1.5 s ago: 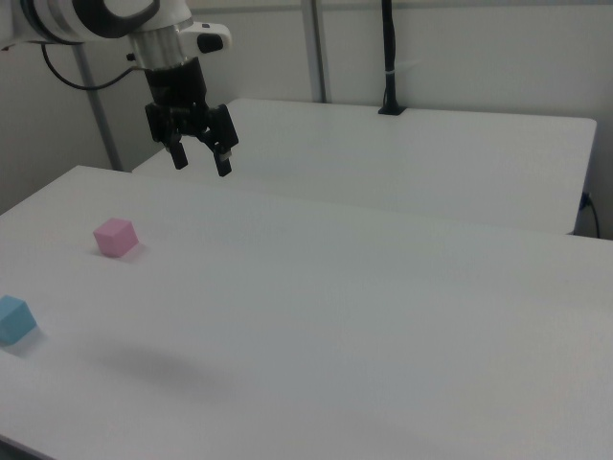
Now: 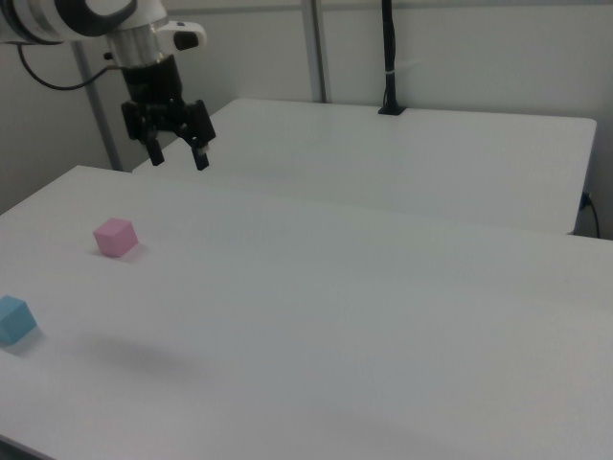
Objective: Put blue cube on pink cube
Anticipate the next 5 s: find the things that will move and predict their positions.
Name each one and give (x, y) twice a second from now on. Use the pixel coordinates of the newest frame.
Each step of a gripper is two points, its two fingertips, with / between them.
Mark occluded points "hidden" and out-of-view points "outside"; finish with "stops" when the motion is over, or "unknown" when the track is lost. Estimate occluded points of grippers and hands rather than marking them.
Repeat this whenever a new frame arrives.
gripper: (199, 167)/(159, 164) (102, 163)/(65, 161) outside outside (3, 293)/outside (6, 304)/outside (15, 318)/outside (13, 321)/outside outside outside (21, 186)/outside

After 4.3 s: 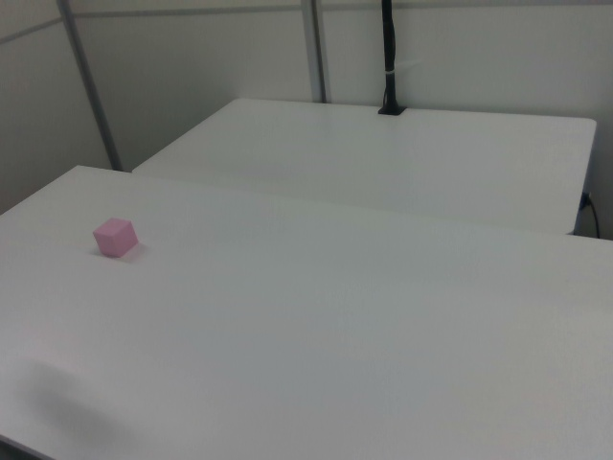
blue cube: hidden hidden hidden (79, 198) (97, 206) (102, 210) (102, 211) stops
gripper: outside outside (59, 188)/(39, 186) (90, 198)/(71, 195) (110, 206)/(92, 202) (113, 211)/(94, 206) (111, 212)/(93, 207) (112, 212)/(91, 207) (111, 205)/(85, 199) (85, 151)/(52, 145) (168, 135)/(127, 134)

